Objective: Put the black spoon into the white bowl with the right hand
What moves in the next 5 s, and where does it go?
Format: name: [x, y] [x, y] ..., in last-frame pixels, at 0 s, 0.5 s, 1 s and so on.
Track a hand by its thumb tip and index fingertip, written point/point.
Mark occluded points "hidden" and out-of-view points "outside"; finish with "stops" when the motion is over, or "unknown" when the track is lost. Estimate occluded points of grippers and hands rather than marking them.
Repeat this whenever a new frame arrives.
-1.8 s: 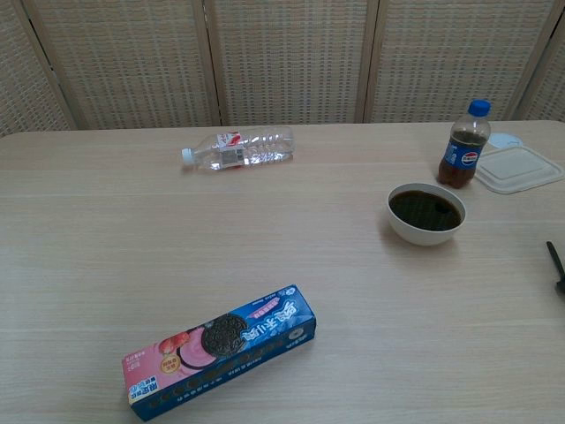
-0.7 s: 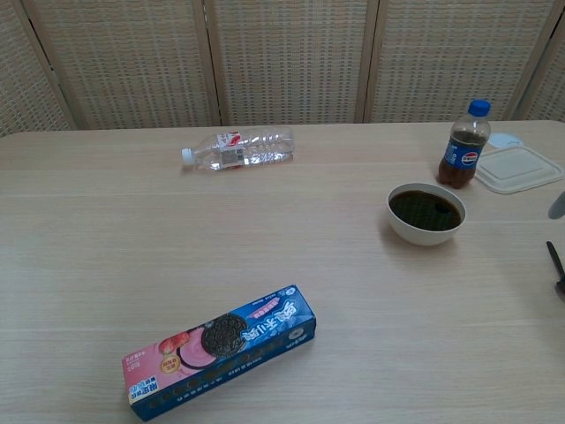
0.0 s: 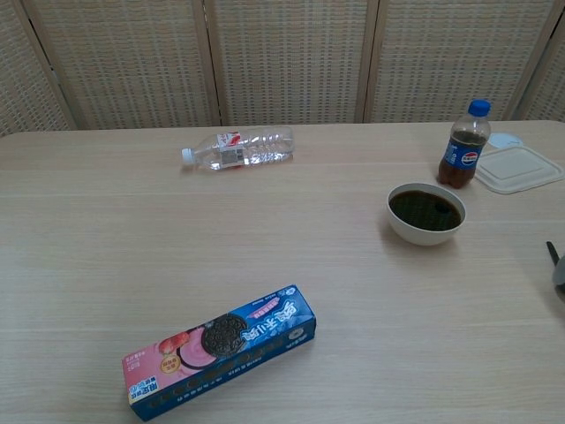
black plastic spoon: [560, 269] [560, 269] [558, 276] [561, 298] [563, 308] [563, 309] [563, 309] [561, 308] [547, 299] [539, 293] [539, 293]
right robot hand: [563, 307]/[557, 283] outside outside outside outside [563, 332]/[561, 311] [563, 336]/[563, 315] [563, 337]/[559, 318] [563, 328]/[545, 306] [563, 319]/[542, 295] [563, 301]/[532, 271]

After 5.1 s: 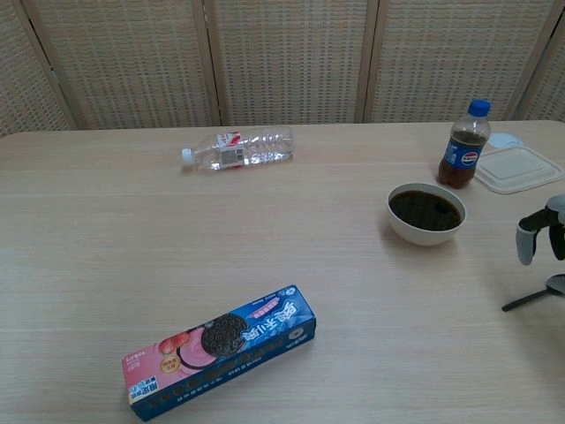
right robot hand: [563, 295]/[526, 264] [535, 291]/[516, 265] [522, 294]/[509, 268] [521, 293]/[511, 275] [524, 298]/[516, 284] [521, 304]/[514, 291] [520, 291]/[511, 276] [522, 301]/[512, 288] [526, 305]/[520, 298] [521, 307]/[517, 299] [520, 307]/[517, 299]

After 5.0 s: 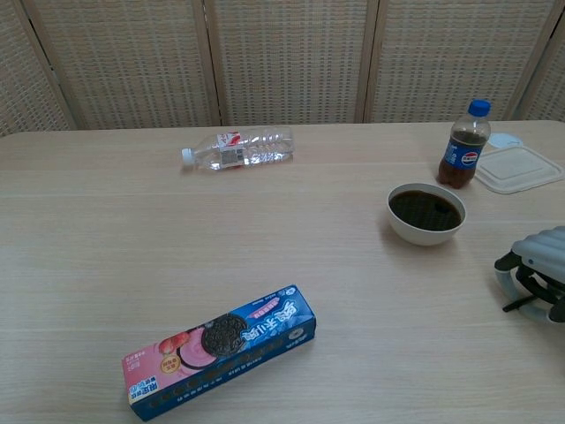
black plastic spoon: [539, 293] [536, 291] [533, 288] [537, 292] [538, 277] [524, 238] [462, 182] [416, 167] [406, 182] [408, 196] [423, 205]
right robot hand: [520, 307]/[517, 299] [517, 304]/[515, 298] [515, 302]/[513, 296] [516, 303]/[515, 297] [518, 285]/[516, 279] [501, 238]/[497, 234] [445, 170]/[442, 163] [400, 150]/[397, 146] [390, 166]/[386, 165] [392, 178]/[387, 180] [406, 188]/[403, 189]

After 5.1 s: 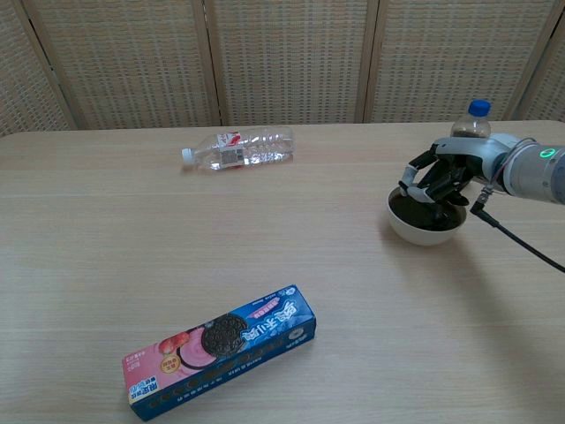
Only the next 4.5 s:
right robot hand: [408, 190]/[404, 192] [408, 187]/[404, 189] [409, 193]/[406, 195] [403, 190]/[400, 191] [411, 192]/[408, 194] [401, 189]/[398, 191] [417, 184]/[414, 185] [422, 194]/[417, 191] [427, 198]/[417, 170] [432, 170]/[423, 139]

